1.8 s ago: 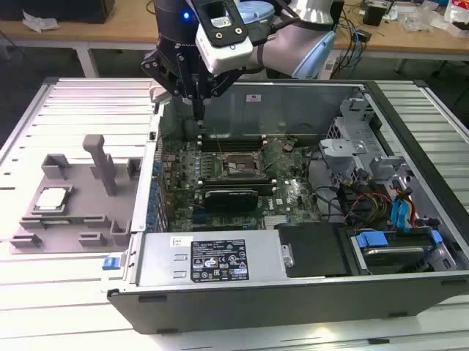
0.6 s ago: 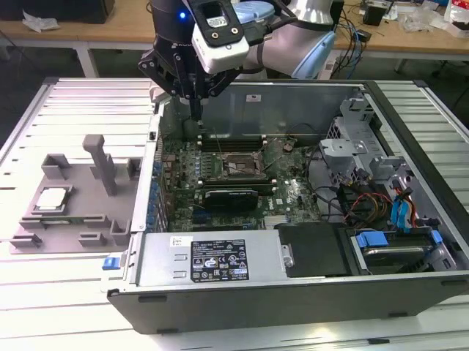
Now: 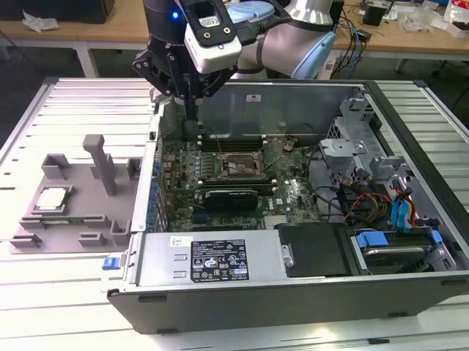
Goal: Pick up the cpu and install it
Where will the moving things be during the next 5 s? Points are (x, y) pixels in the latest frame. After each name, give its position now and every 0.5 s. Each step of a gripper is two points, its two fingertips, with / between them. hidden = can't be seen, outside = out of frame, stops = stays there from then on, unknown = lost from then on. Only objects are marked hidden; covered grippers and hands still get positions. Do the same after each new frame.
gripper: (194, 121)/(193, 121) (191, 121)/(190, 121) (186, 121)/(186, 121) (182, 120)/(182, 120) (176, 120)/(176, 120) (169, 119)/(169, 119) (164, 119)/(163, 119) (158, 119)/(157, 119) (152, 118)/(151, 118) (146, 118)/(146, 118) (140, 118)/(139, 118)

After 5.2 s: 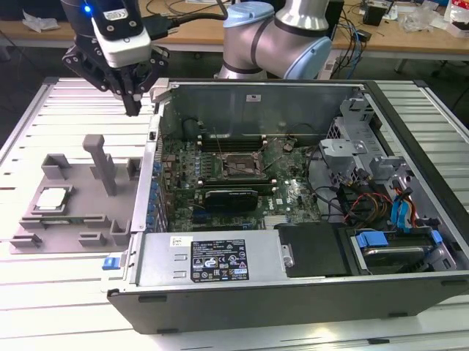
gripper: (136, 117)/(135, 117) (131, 117)/(131, 117) (124, 116)/(124, 116) (119, 116)/(118, 116) (112, 116)/(111, 116) (99, 115)/(99, 115) (91, 116)/(91, 116) (84, 117)/(84, 117) (76, 117)/(76, 117) (71, 117)/(71, 117) (65, 120)/(64, 120)

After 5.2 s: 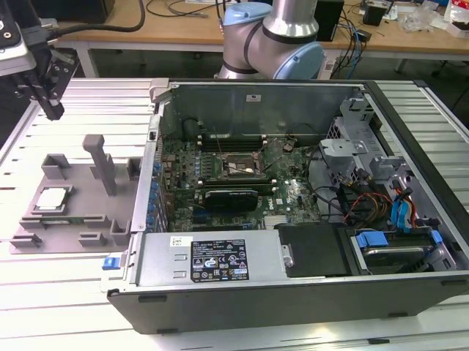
gripper: (61, 122)/(60, 122) (55, 125)/(55, 125) (53, 129)/(52, 129) (54, 137)/(54, 137) (54, 143)/(54, 143) (54, 149)/(54, 149) (55, 149)/(54, 149) (55, 149)/(54, 149) (54, 150)/(54, 150) (52, 154)/(52, 154) (49, 159)/(49, 159)

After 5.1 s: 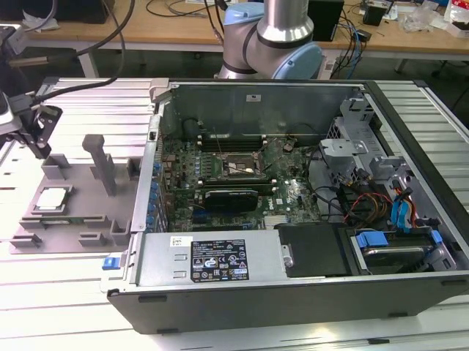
gripper: (49, 159)/(48, 159) (48, 161)/(48, 161) (48, 163)/(48, 163) (47, 165)/(46, 165) (45, 169)/(45, 169) (45, 174)/(45, 174) (46, 181)/(46, 181) (46, 187)/(46, 187) (48, 190)/(48, 190) stops

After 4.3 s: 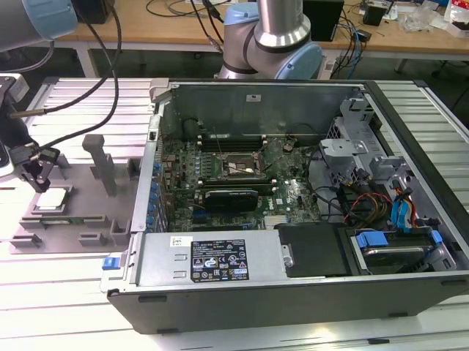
gripper: (48, 192)/(48, 192) (48, 192)/(48, 192) (57, 192)/(39, 192) (63, 191)/(31, 191) (64, 193)/(33, 193) (66, 195)/(35, 195) (67, 196)/(36, 196) (69, 198)/(39, 198) (70, 200)/(40, 200) stops

